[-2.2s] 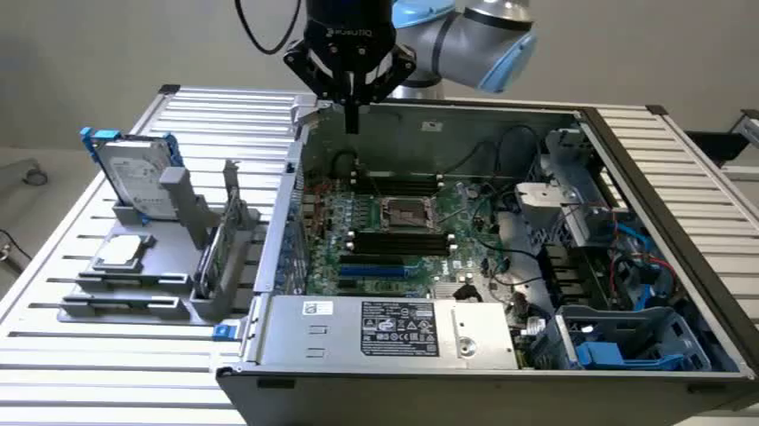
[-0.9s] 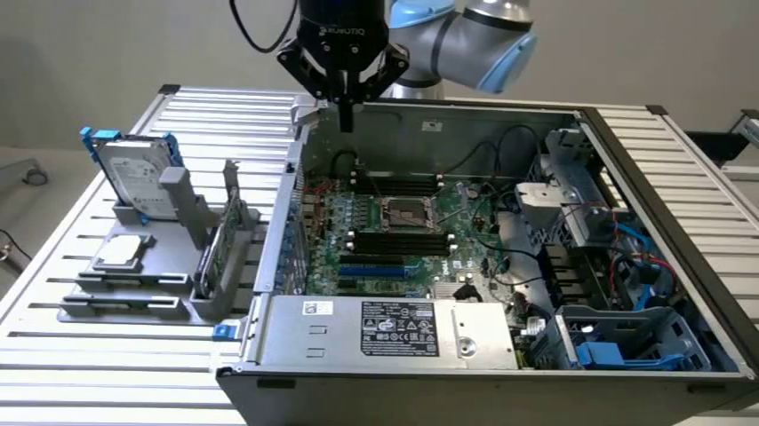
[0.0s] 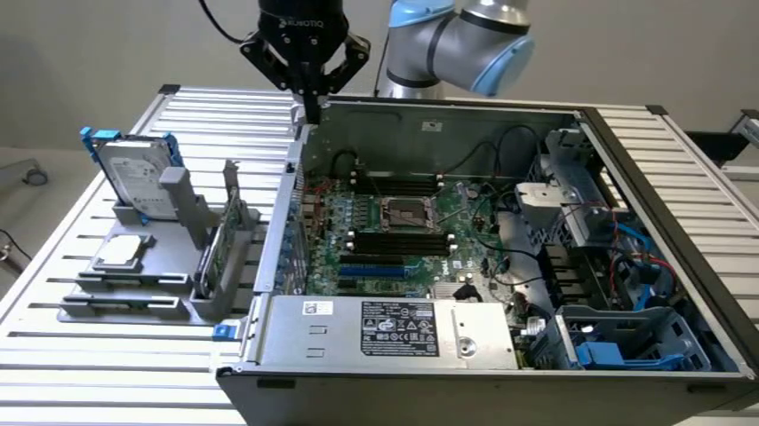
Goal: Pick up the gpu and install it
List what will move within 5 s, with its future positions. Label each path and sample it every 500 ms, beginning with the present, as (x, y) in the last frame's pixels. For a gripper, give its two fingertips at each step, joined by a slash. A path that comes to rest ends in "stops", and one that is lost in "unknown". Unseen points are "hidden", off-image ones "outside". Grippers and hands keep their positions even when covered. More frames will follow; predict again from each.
gripper: (314, 119)/(314, 119) (295, 116)/(294, 116) (275, 114)/(275, 114) (255, 112)/(255, 112) (237, 109)/(237, 109) (224, 108)/(223, 108) (218, 109)/(217, 109) (213, 109)/(212, 109) (207, 110)/(207, 110) (203, 111)/(202, 111) (202, 113)/(201, 113)

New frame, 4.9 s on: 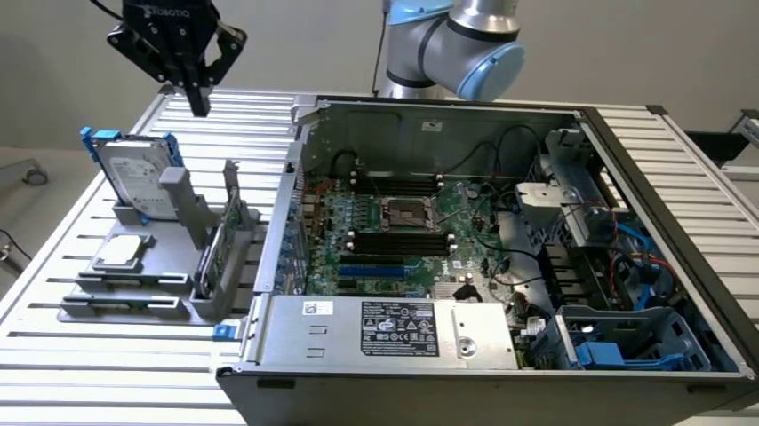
gripper: (202, 113)/(201, 113) (199, 115)/(199, 115) (197, 117)/(197, 117) (196, 120)/(196, 120) (200, 122)/(200, 122) (201, 122)/(200, 122) (201, 122)/(200, 122) (201, 122)/(200, 122) (211, 122)/(190, 122) (215, 126)/(185, 126) (210, 132)/(181, 132)

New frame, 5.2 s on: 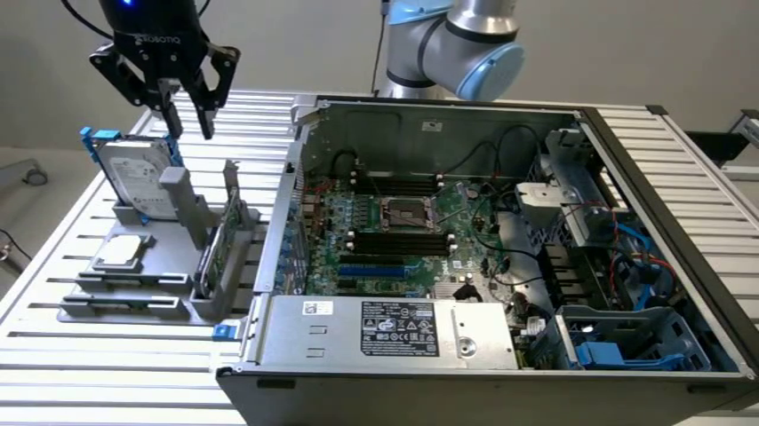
gripper: (208, 135)/(179, 135) (203, 143)/(175, 143) (199, 160)/(170, 159) (196, 178)/(166, 179) (200, 191)/(170, 192) (216, 200)/(186, 200) (221, 206)/(192, 206) (223, 211)/(194, 211) (224, 215)/(196, 215) stops

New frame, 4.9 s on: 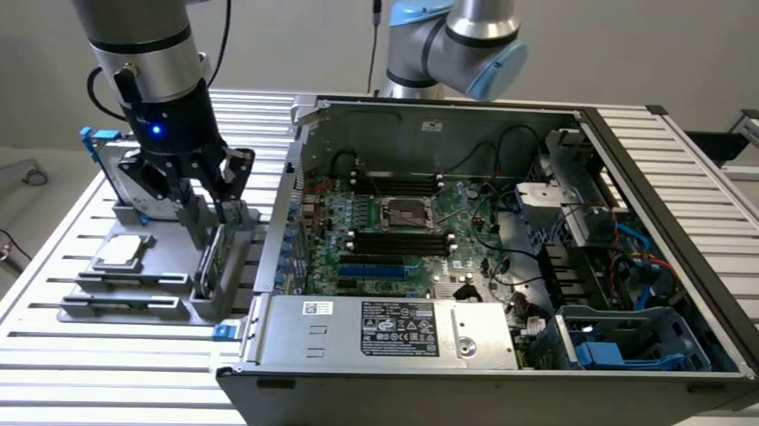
gripper: (224, 219)/(197, 219) (225, 223)/(198, 223) (225, 228)/(199, 228) (227, 232)/(201, 233) (228, 237)/(202, 237) (228, 239)/(203, 239) (228, 239)/(203, 239) (229, 239)/(204, 239) (229, 238)/(204, 238) (228, 239)/(205, 238) (223, 239)/(210, 239)

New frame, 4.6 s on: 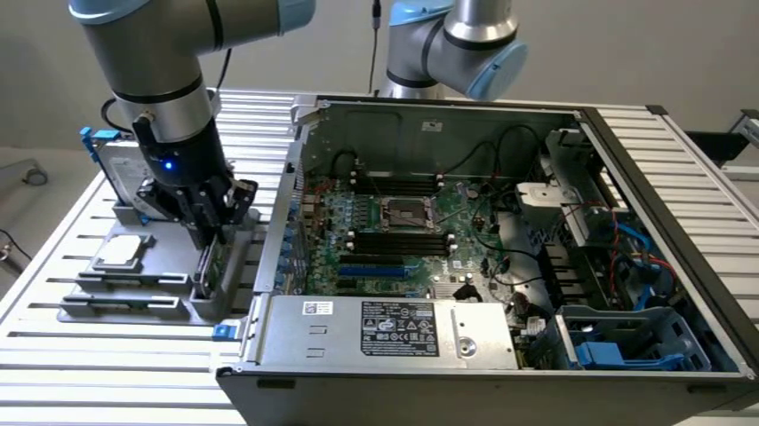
graphics card: (218, 246) (218, 245) (218, 244) (217, 243) (216, 241) (214, 234) (211, 227) (206, 214) (201, 202) (197, 189) (203, 176)
gripper: (227, 239)/(206, 238) (223, 239)/(210, 239) (223, 239)/(210, 239) (223, 238)/(210, 238) (221, 232)/(209, 232) (219, 224)/(206, 224) (215, 213)/(201, 212) (210, 200)/(196, 199) (205, 186)/(190, 185) (201, 171)/(186, 171) (208, 156)/(192, 155)

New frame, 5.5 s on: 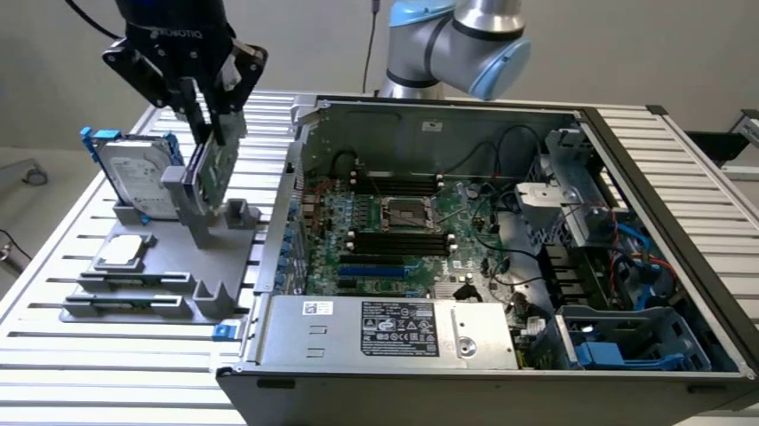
graphics card: (215, 163) (229, 148) (245, 138) (267, 140) (290, 145) (314, 151) (338, 157) (362, 163) (386, 169) (408, 176) (421, 180)
gripper: (221, 140)/(205, 139) (236, 123)/(219, 122) (255, 113)/(238, 112) (278, 114)/(260, 113) (301, 116)/(284, 115) (325, 123)/(308, 122) (348, 131)/(331, 130) (370, 139)/(354, 138) (392, 147)/(376, 146) (413, 154)/(397, 153) (433, 161)/(418, 160)

